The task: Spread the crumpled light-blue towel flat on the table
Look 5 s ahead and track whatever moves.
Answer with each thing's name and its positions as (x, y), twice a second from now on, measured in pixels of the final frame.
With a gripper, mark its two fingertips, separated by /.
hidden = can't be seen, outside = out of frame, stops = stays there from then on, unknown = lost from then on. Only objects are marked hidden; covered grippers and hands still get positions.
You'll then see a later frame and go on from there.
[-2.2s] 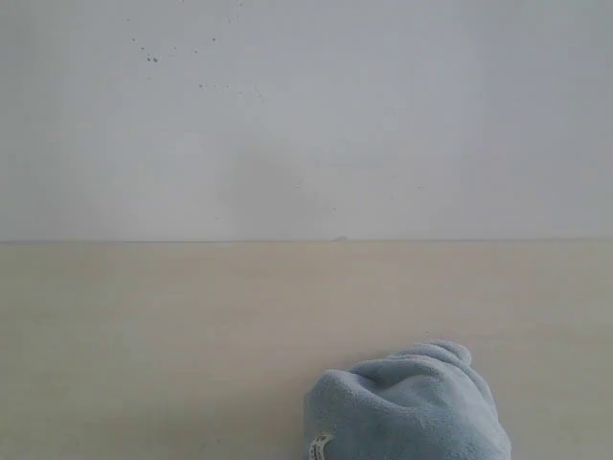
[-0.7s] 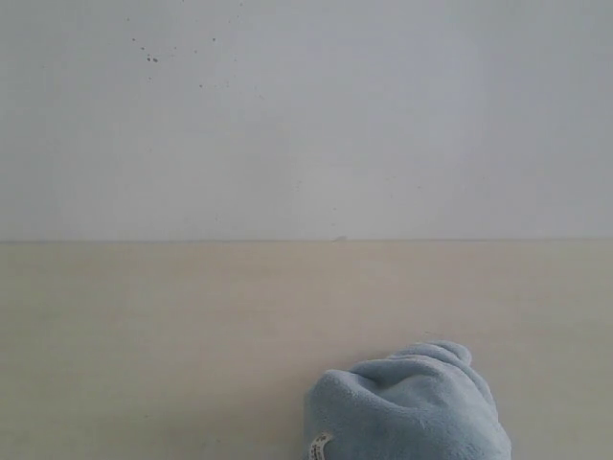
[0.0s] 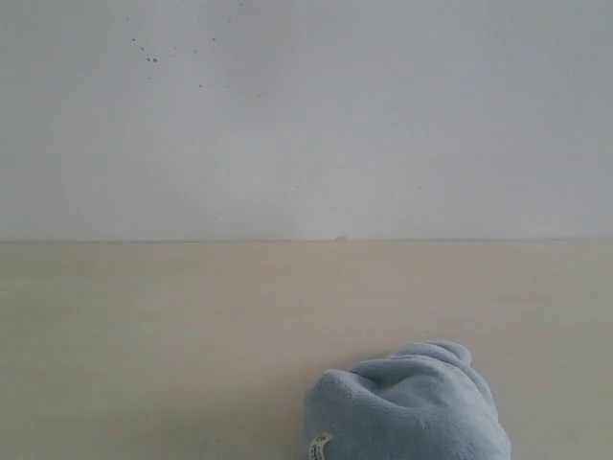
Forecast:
light-blue towel: (409, 412) (409, 412) (409, 412) (409, 412) (409, 413) (410, 412) (440, 407) (450, 405) (449, 405) (448, 406) (436, 395)
robot's left gripper: outside outside outside outside outside (286, 457)/outside (320, 429)/(356, 455) (310, 433)/(353, 453) outside outside (392, 441)/(396, 445)
robot's right gripper: outside outside (565, 446)/(569, 445) (460, 440)/(507, 434) (432, 419)/(473, 411) (449, 417)/(451, 417) (497, 396)/(503, 396) (467, 375)/(513, 376) (462, 367)/(509, 370) (458, 365)/(505, 369) (455, 361)/(501, 366)

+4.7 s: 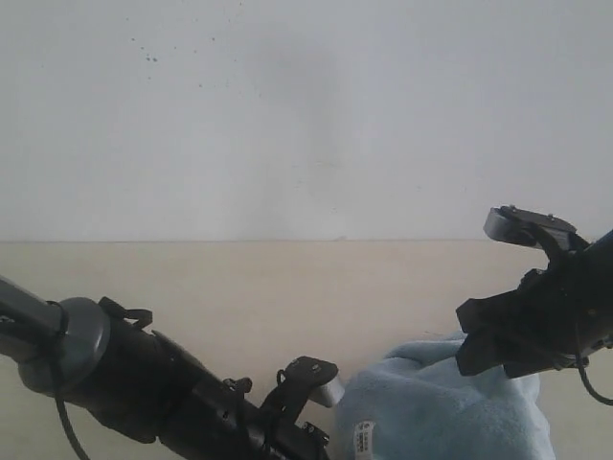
light-blue towel: (447, 406) (428, 388) (324, 374) (273, 368) (265, 365) (263, 367) (321, 343) (356, 259) (323, 329) (287, 355) (273, 366)
robot's left gripper: outside (364, 312)/(368, 316) (257, 250)/(261, 255) (252, 256)/(255, 261) (229, 249)/(232, 255) (221, 255)/(224, 260) (219, 243)/(222, 248) (137, 149)/(142, 153) (125, 230)/(129, 234) (123, 220)/(127, 224) (124, 217)/(129, 221)
robot's right gripper: (458, 366)/(504, 370) (441, 330)/(484, 337) outside/(386, 406) outside (342, 452)/(388, 395) (339, 409)/(365, 385) (429, 263)/(431, 262) (449, 142)/(451, 140) (452, 255)/(463, 245) (409, 303)/(460, 268) outside/(483, 430)

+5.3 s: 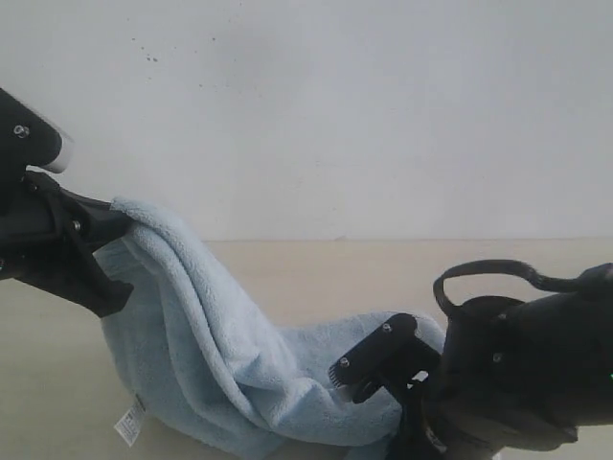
light-blue towel: (273, 366) (296, 377) (314, 386) (313, 388) (312, 389) (313, 391) (320, 385) (325, 375) (359, 397) (354, 405) (345, 416)
robot's left gripper: (124, 217)/(129, 221) (125, 231)/(130, 234) (143, 278)/(146, 282) (145, 286)/(149, 290) (145, 283)/(149, 287) (145, 283)/(149, 286) (127, 241)/(131, 244) (101, 282)/(106, 286) (120, 313)/(124, 317) (112, 302)/(131, 317) (108, 312)/(143, 343)
robot's right gripper: outside/(443, 448) (518, 407)/(518, 406) (494, 341)/(527, 312) (460, 273)/(509, 254) (453, 458)/(491, 413) (472, 420)/(497, 389) (569, 282)/(571, 281) (601, 211)/(602, 209) (604, 250)/outside (547, 259)/(595, 242) (568, 290)/(611, 267)

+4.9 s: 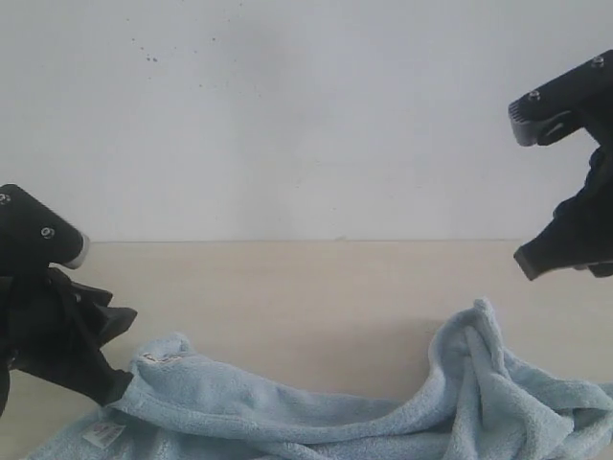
light-blue towel: (345, 416) (345, 416) (345, 416) (345, 416) (345, 416) (345, 415) (344, 414) (341, 408) (335, 355) (330, 327) (341, 364)
robot's left gripper: (111, 303)/(134, 321) (110, 321)/(149, 361) (120, 318)/(166, 330) (77, 385)/(124, 385) (86, 396)/(117, 427) (75, 388)/(95, 433) (125, 380)/(145, 420) (134, 370)/(136, 373) (60, 219)/(64, 221) outside (22, 265)/(26, 268)
robot's right gripper: (568, 254)/outside (548, 346)/(588, 327) (471, 319)/(507, 315) (484, 324)/(493, 323) (494, 315)/(496, 315) (494, 313)/(495, 313) (494, 313)/(495, 313) (510, 318)/(511, 317) (572, 223)/(573, 223) outside outside

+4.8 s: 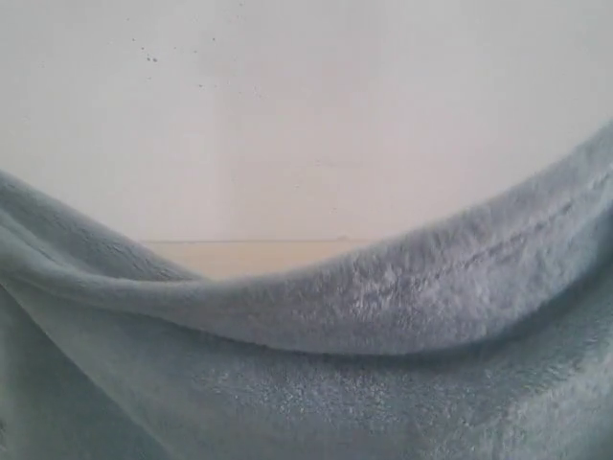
light-blue towel: (330, 350) (357, 384) (342, 386) (346, 393) stops
robot's left gripper: outside (77, 353)/(79, 356) (77, 276)/(123, 298) (30, 234)/(50, 239) (77, 358)/(80, 360) outside outside outside (13, 455)/(16, 457) (75, 318)/(79, 319) (75, 293)/(79, 292)
robot's right gripper: outside (600, 260)/(601, 260) (597, 242)/outside outside outside outside outside (566, 441)/(567, 441) (579, 387)/(580, 387) outside outside

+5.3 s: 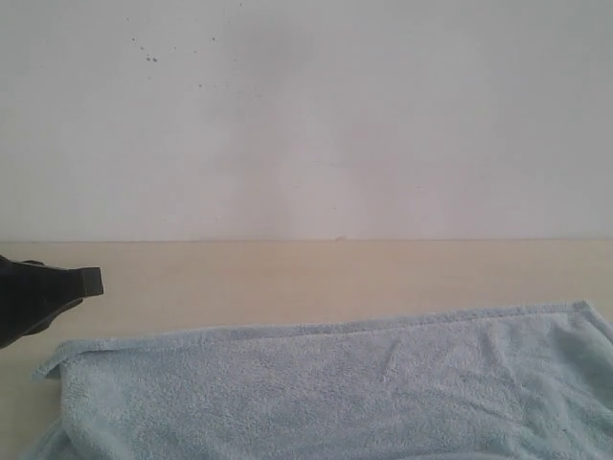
robot's left gripper: (75, 293)/(79, 292) (74, 291)/(78, 291) (94, 333)/(98, 335) (39, 332)/(72, 332) (36, 366)/(81, 372) (49, 361)/(56, 362) (87, 287)/(90, 288) (82, 259)/(116, 283) (90, 224)/(94, 224) (170, 370)/(173, 370) (196, 342)/(199, 343)
robot's right gripper: outside outside (543, 378)/(544, 378) (507, 363)/(508, 363) (473, 366)/(474, 366) (473, 366)/(474, 366) (473, 366)/(474, 366) (476, 374)/(476, 374) (543, 325)/(543, 325) (590, 324)/(590, 324) (578, 327)/(579, 327)

